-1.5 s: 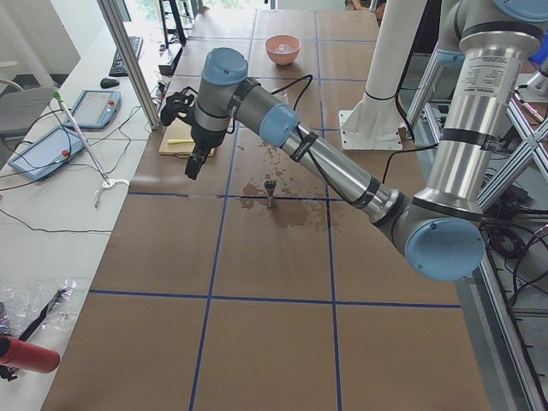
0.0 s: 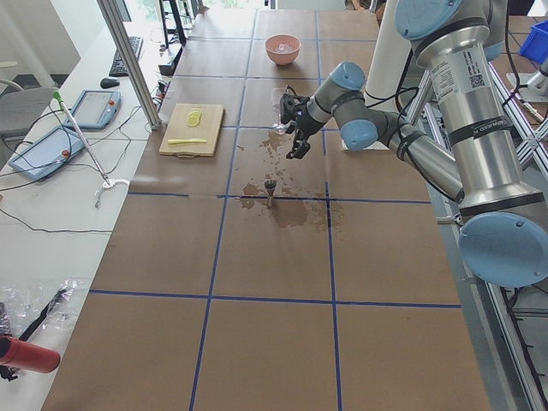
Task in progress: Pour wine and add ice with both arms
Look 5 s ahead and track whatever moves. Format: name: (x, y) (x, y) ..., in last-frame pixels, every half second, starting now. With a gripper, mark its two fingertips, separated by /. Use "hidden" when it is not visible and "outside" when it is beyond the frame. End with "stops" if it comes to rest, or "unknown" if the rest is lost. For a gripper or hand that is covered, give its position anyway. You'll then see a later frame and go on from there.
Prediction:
steel jigger: (270, 193) (270, 193) (270, 193) (270, 193) (270, 193) (270, 193) (270, 193) (270, 193) (270, 193) (270, 190) (267, 174)
robot's left gripper: (288, 157)/(287, 135) (303, 170)/(299, 149) (310, 184)/(305, 165) (299, 194)/(295, 176) (294, 199)/(291, 183) (283, 206)/(280, 189) (273, 207)/(269, 190) (269, 207)/(264, 191) (267, 207)/(263, 194) (264, 202)/(262, 198) (262, 187)/(261, 183)
robot's right gripper: (268, 8)/(269, 2) (266, 9)/(266, 3) (264, 9)/(264, 3) (261, 9)/(262, 4) (258, 13)/(261, 8) stops

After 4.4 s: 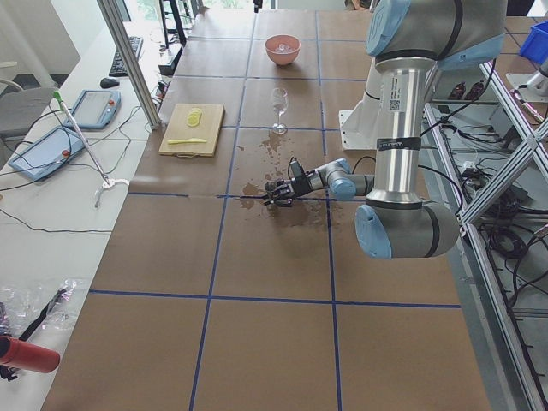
steel jigger: (271, 193) (268, 178) (265, 162) (264, 144) (265, 123) (266, 102) (268, 86) (269, 79) stops
robot's left gripper: (264, 203)/(263, 198) (263, 192)/(262, 188) (262, 169)/(261, 165) (261, 152)/(261, 148) (261, 133)/(260, 129) (262, 111)/(262, 108) (265, 91)/(266, 88) (266, 83)/(268, 80) (265, 80)/(267, 78) (263, 80)/(265, 78) (261, 84)/(263, 84)
robot's right gripper: (258, 15)/(262, 11) (258, 15)/(262, 11) (259, 15)/(262, 11) (262, 19)/(265, 14) (268, 26)/(270, 20) (272, 32)/(274, 26) stops

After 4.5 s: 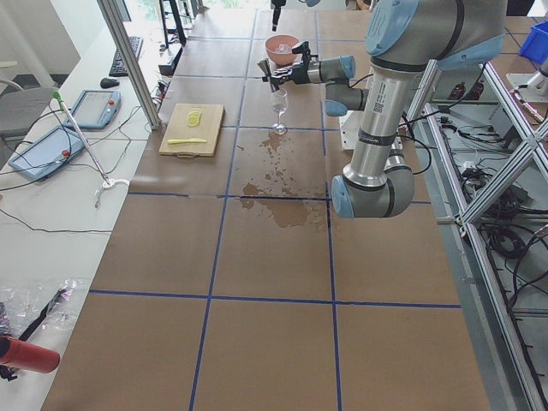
steel jigger: (268, 74) (270, 77) (272, 79) (273, 82) (274, 83) (275, 84) (277, 85) (279, 86) stops
robot's left gripper: (263, 80)/(265, 79) (261, 85)/(263, 84) (265, 86)/(267, 86) (269, 87)/(271, 88) (270, 88)/(272, 89) (269, 88)/(271, 91) (272, 89)/(274, 91) (275, 89)/(277, 92) stops

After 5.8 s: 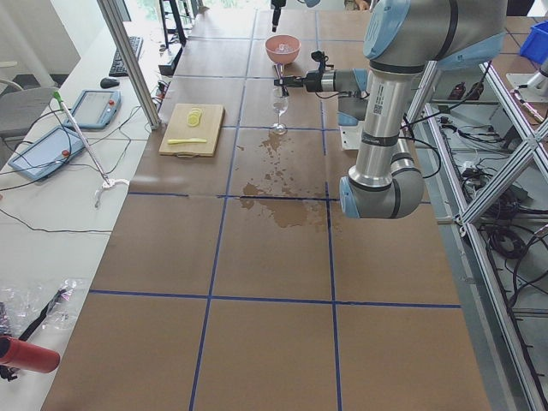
steel jigger: (280, 80) (279, 86) (278, 92) (278, 122) (278, 149) (277, 161) (277, 162) stops
robot's left gripper: (274, 83)/(276, 84) (273, 85)/(274, 85) (273, 95)/(275, 94) (274, 125)/(276, 122) (273, 159)/(275, 156) (273, 164)/(275, 161) stops
robot's right gripper: (275, 34)/(277, 28) (275, 34)/(277, 28) (275, 34)/(277, 29) (275, 35)/(277, 29) (275, 35)/(277, 30) (278, 42)/(280, 35) (280, 50)/(282, 43) (283, 51)/(285, 44) (283, 51)/(284, 48) (283, 49)/(283, 47) (281, 43)/(281, 42)

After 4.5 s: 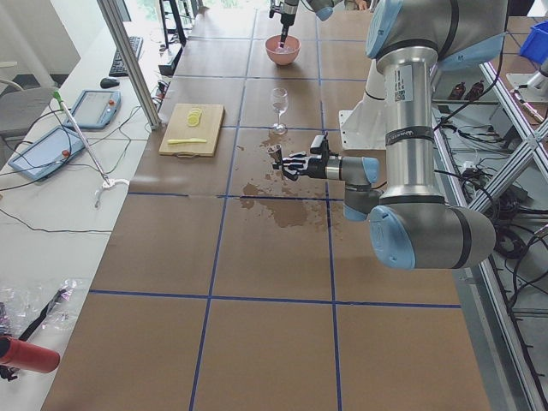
steel jigger: (277, 162) (277, 165) (277, 170) (276, 182) (275, 183) stops
robot's left gripper: (273, 166)/(275, 162) (273, 167)/(275, 164) (273, 176)/(275, 172) (273, 187)/(275, 183) (272, 188)/(273, 184) (271, 189)/(272, 185) stops

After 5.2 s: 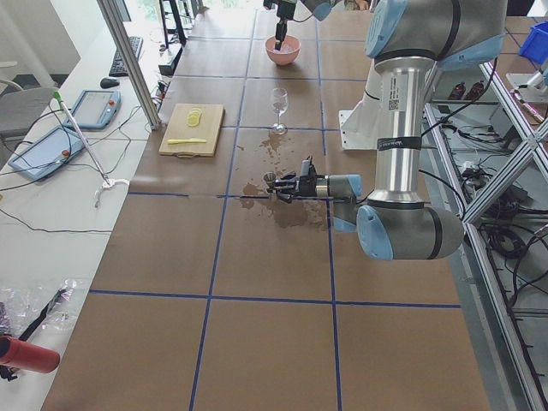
clear ice cube: (280, 49) (280, 49) (280, 49) (280, 49) (279, 50) (280, 54) (281, 57) (285, 67) (289, 80) (287, 83) (286, 87)
robot's left gripper: (267, 190)/(269, 185) (267, 190)/(269, 185) (267, 191)/(269, 184) (268, 194)/(271, 181) (268, 197)/(274, 179) (274, 197)/(282, 179) (283, 193)/(292, 175) (289, 193)/(298, 175) (288, 197)/(296, 178) stops
robot's right gripper: (278, 52)/(279, 53) (278, 52)/(279, 53) (278, 52)/(279, 53) (278, 53)/(279, 53) (279, 54)/(280, 54) (279, 54)/(280, 55) (281, 57)/(281, 58) (284, 67)/(284, 67) (291, 82)/(292, 82) (291, 88)/(292, 88) (287, 90)/(288, 89)

